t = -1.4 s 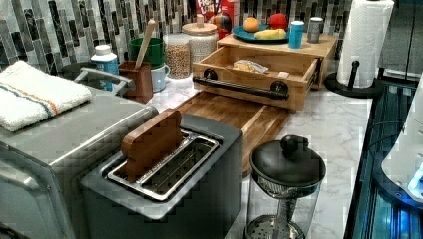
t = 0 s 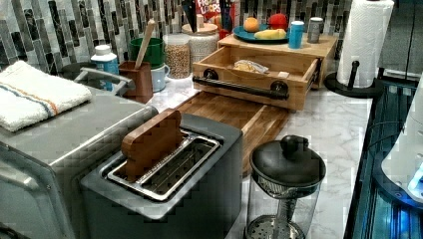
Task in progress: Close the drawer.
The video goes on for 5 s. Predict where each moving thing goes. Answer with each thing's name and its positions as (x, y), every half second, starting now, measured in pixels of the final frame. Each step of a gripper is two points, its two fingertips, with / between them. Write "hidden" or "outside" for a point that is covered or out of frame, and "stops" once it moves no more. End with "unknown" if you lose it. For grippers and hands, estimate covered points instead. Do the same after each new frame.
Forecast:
wooden drawer with black handle: (254, 77) (254, 77) (254, 77) (254, 77) (254, 77) (255, 76) (256, 75) (260, 72) (264, 69) (268, 66) (271, 63)
black robot gripper: (194, 32)/(222, 28) (192, 46)/(213, 42) (194, 62)/(202, 56) (195, 81)/(198, 74) (213, 100)/(215, 94) (232, 114)/(233, 108) (239, 107)/(240, 101) (245, 98)/(247, 92) (245, 91)/(247, 86) (247, 85)/(249, 79) (251, 78)/(253, 73)

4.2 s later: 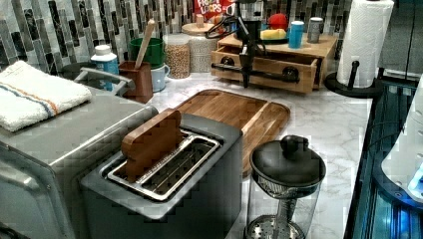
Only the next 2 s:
black robot gripper: (245, 88)/(247, 83) (249, 82)/(251, 77) (252, 78)/(253, 73) stops

